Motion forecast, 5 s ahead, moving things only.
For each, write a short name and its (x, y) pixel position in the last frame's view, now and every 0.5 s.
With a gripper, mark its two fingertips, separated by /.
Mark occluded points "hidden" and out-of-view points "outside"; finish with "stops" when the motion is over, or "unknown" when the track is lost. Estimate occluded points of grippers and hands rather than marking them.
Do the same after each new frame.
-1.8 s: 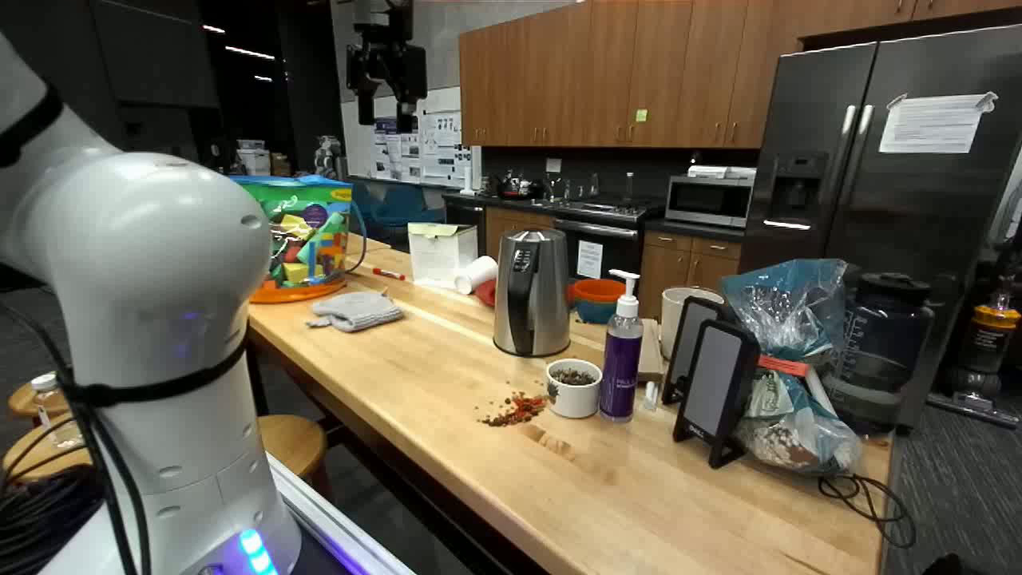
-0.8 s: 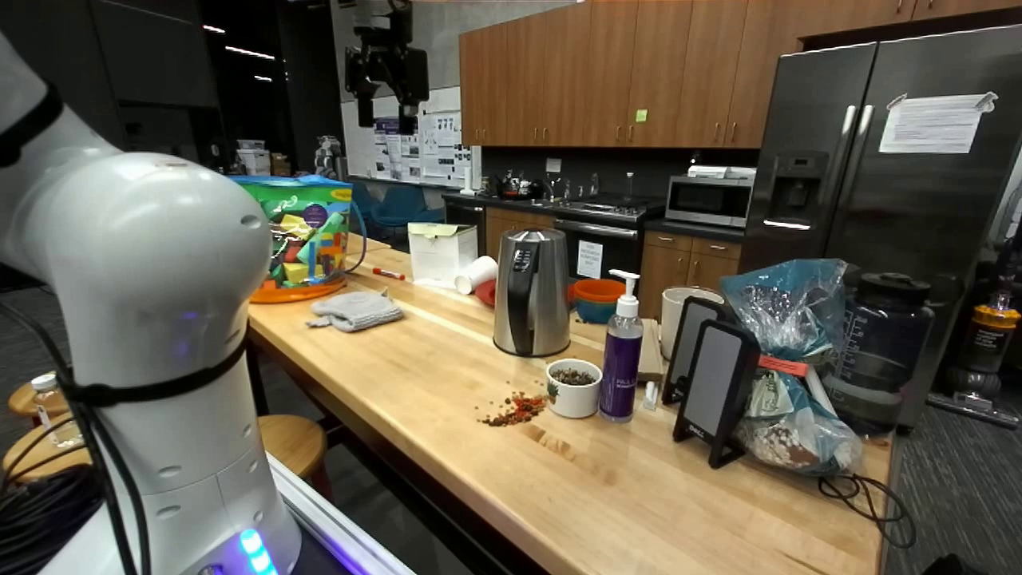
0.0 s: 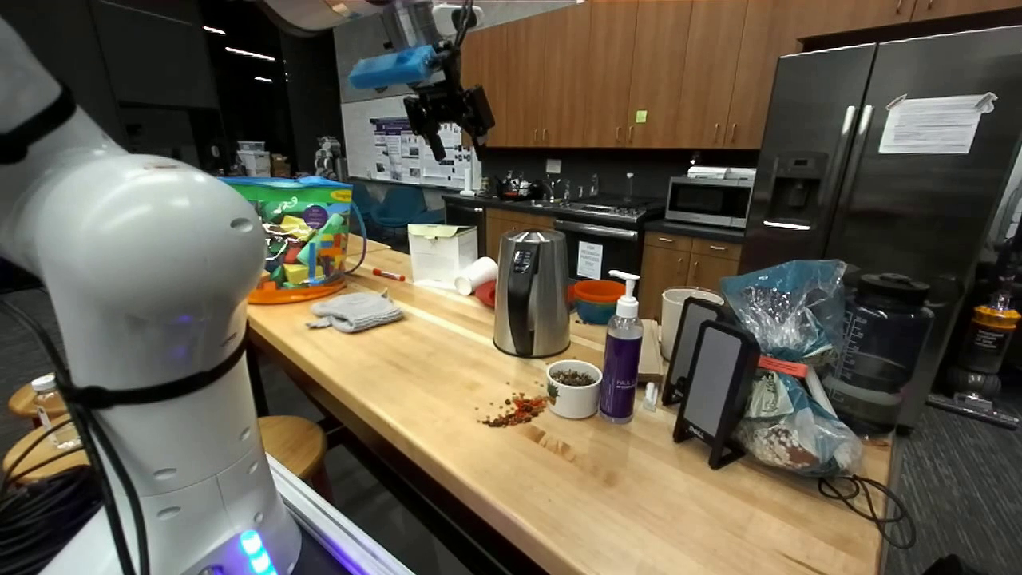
gripper: (484, 160)/(445, 161) (488, 179)/(456, 175) (477, 182)/(450, 175) (455, 187)/(446, 169) (472, 193)/(476, 166) (493, 197)/(505, 162) (487, 200)/(502, 165) (495, 196)/(505, 160) (543, 194)/(543, 159) (545, 190)/(543, 159) (530, 186)/(529, 159)

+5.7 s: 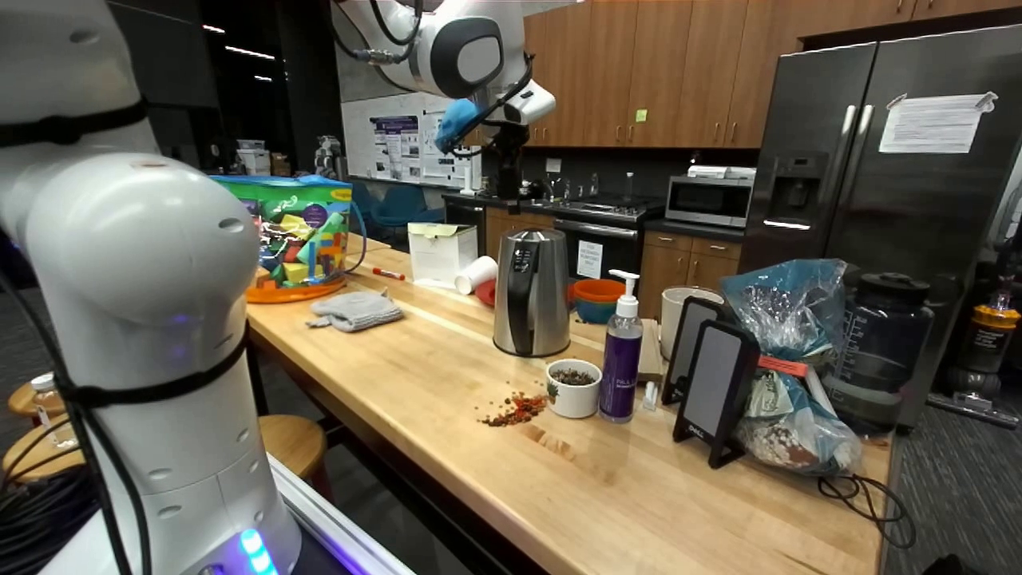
gripper: (515, 214)/(516, 189) (515, 223)/(519, 197) (523, 226)/(528, 201) (529, 230)/(535, 204) stops

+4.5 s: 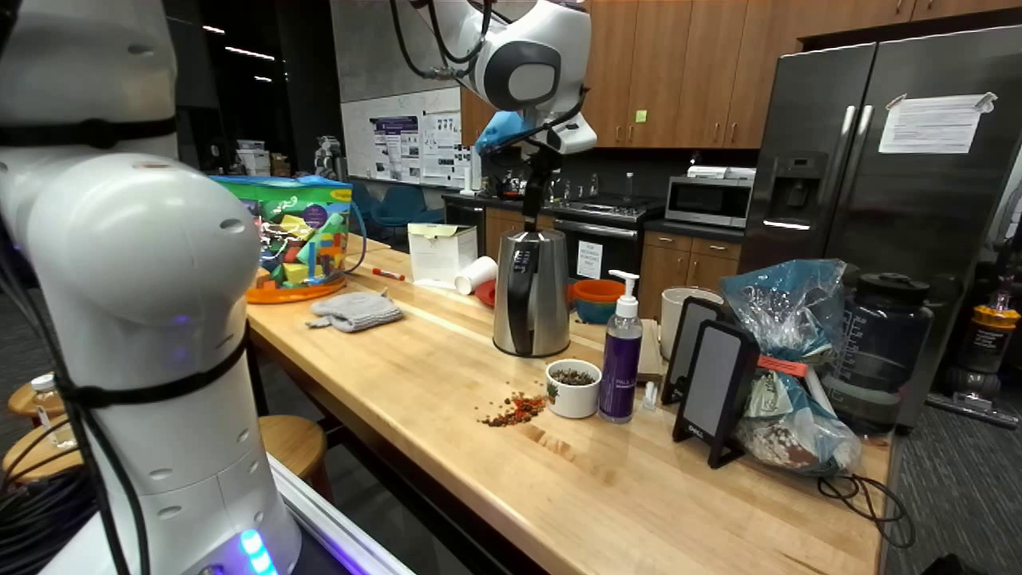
gripper: (529, 231)/(537, 207) (529, 230)/(538, 207) (531, 217)/(539, 193) (535, 198)/(541, 173) (539, 186)/(545, 158) (540, 164)/(534, 130) (530, 160)/(516, 122) (536, 170)/(514, 131) (538, 170)/(515, 131) (551, 143)/(511, 121) (546, 146)/(496, 141)

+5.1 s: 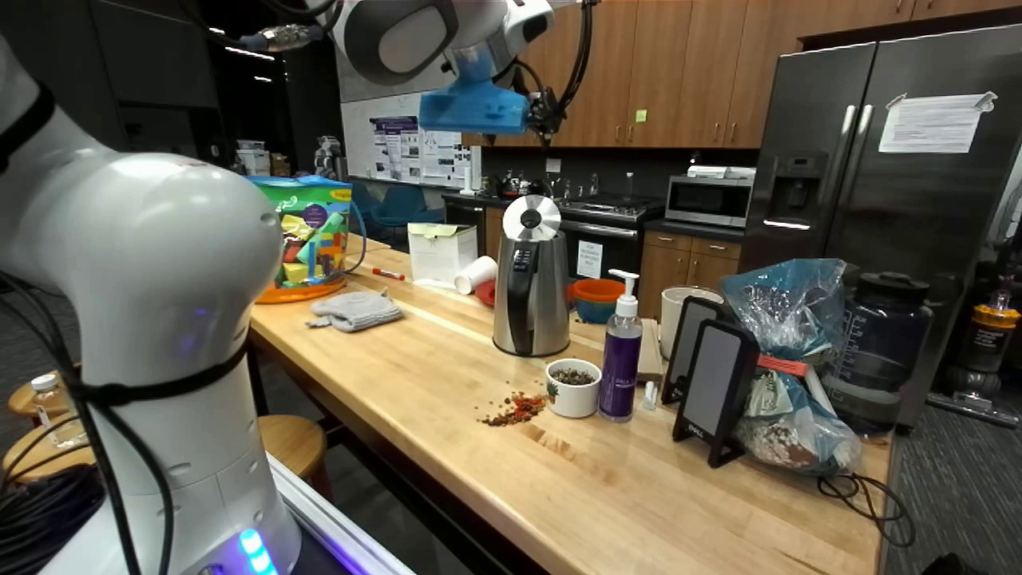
gripper: (544, 147)/(494, 145) (538, 157)/(489, 164) (552, 181)/(504, 189) (569, 190)/(521, 198) (573, 197)/(526, 203) (583, 202)/(537, 207) (585, 209)/(540, 214) (576, 216)/(532, 219) (575, 222)/(532, 225) (576, 223)/(533, 225) (590, 202)/(546, 205)

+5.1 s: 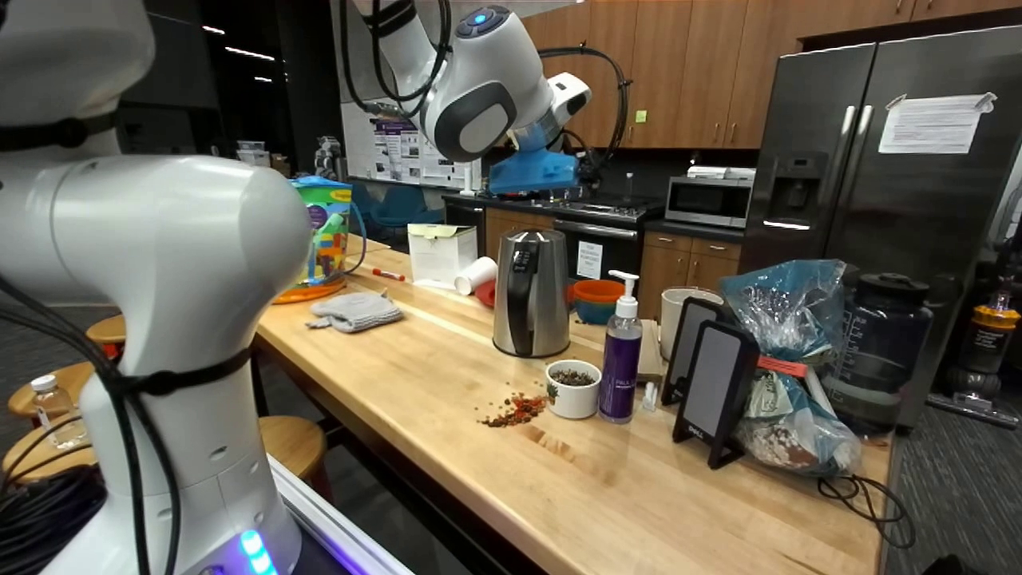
gripper: (593, 193)/(549, 197) (575, 174)/(528, 180) (566, 142)/(516, 150) (562, 163)/(512, 169) (534, 216)/(483, 206) (494, 227)/(445, 197) (478, 228)/(444, 186) (478, 233)/(451, 192) (484, 238)/(460, 197) (488, 233)/(467, 191) (524, 222)/(508, 175)

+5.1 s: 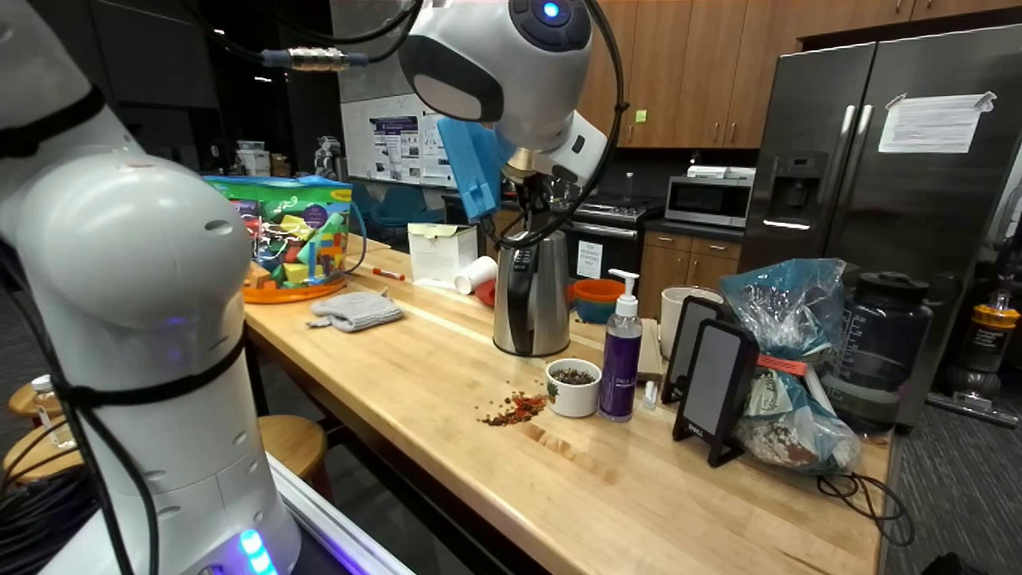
gripper: (526, 224)/(509, 178) (526, 235)/(511, 190) (504, 244)/(493, 199) (489, 261)/(480, 215) (494, 257)/(485, 211) (496, 265)/(489, 219) (506, 261)/(499, 216) (514, 260)/(507, 215) (521, 263)/(515, 218) stops

